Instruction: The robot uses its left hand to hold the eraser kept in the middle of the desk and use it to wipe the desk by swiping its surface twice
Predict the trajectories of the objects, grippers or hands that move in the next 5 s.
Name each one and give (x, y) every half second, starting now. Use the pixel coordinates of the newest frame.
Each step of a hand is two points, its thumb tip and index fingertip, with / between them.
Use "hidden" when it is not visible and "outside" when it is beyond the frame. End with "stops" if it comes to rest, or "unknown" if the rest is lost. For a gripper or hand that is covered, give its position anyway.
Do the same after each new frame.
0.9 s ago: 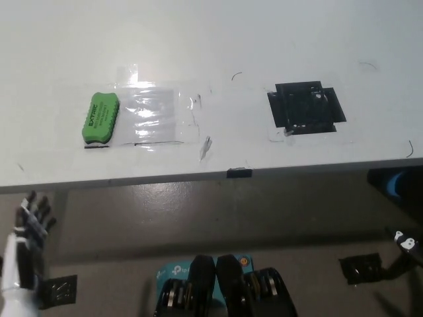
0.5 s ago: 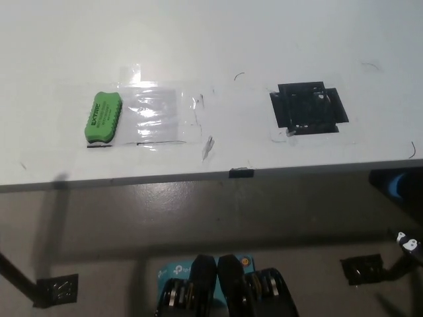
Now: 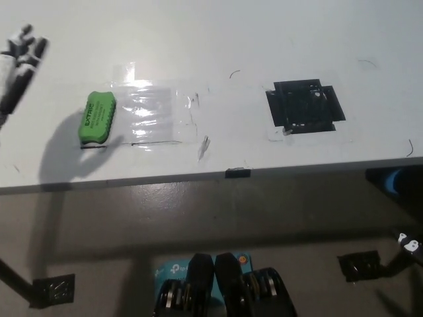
left hand: (45, 40)/(30, 26) (117, 103)/(86, 78) (132, 117)/(104, 76) (128, 123)/(100, 73) (117, 122)/(84, 72) (146, 123)/(114, 76) (149, 129)/(118, 82) (149, 141)/(119, 98) (158, 150)/(128, 108) (155, 151)/(124, 110) (157, 139)/(122, 106)
right hand: (391, 230)/(422, 232) (391, 233)/(422, 234) (391, 233)/(422, 234) (394, 231)/(422, 233) (396, 227)/(422, 230) (397, 227)/(422, 229) (397, 226)/(422, 229) (396, 218)/(422, 220) (395, 212)/(422, 214) (395, 205)/(422, 207) (401, 200)/(422, 203)

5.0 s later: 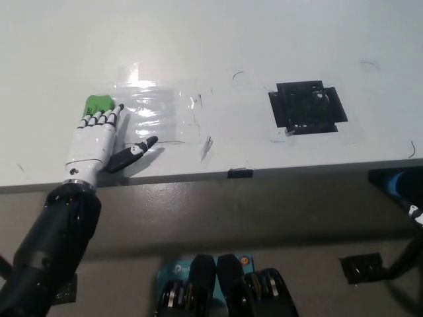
green eraser: (96, 122) (130, 121) (178, 118) (246, 128) (286, 134) (278, 132) (240, 126) (181, 121) (132, 122) (96, 124) (98, 124)
left hand: (157, 139)/(122, 106) (187, 139)/(155, 106) (237, 150)/(207, 109) (307, 171)/(278, 125) (348, 185)/(320, 136) (338, 183)/(311, 134) (296, 168)/(270, 124) (238, 148)/(209, 111) (190, 142)/(158, 109) (155, 142)/(121, 110) (151, 129)/(117, 94)
right hand: (401, 200)/(422, 203) (405, 196)/(422, 199) (409, 194)/(422, 198) outside outside outside outside outside outside outside outside

